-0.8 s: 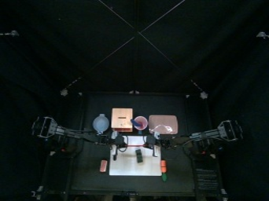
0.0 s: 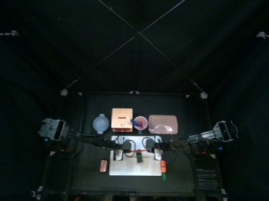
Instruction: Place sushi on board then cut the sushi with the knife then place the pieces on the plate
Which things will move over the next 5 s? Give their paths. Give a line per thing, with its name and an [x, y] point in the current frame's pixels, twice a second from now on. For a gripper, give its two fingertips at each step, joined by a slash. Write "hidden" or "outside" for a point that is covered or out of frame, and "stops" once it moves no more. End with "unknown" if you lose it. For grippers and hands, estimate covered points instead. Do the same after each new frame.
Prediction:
dark green sushi piece: [138, 151] [139, 151] [139, 151] [139, 151] [139, 147] stops

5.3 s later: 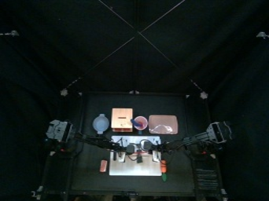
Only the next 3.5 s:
red knife: [140, 153] [140, 156] [141, 157] [142, 158] [141, 159] [141, 161] stops
left gripper: [132, 154]/[132, 152] [132, 157]/[132, 156] [133, 159]/[133, 157] [133, 159]/[133, 158] [133, 160]/[133, 158] [132, 161]/[132, 160] stops
right gripper: [146, 152]/[146, 154] [147, 155]/[147, 157] [148, 156]/[148, 158] [148, 157]/[148, 159] [148, 158]/[148, 160] [147, 160]/[147, 162] stops

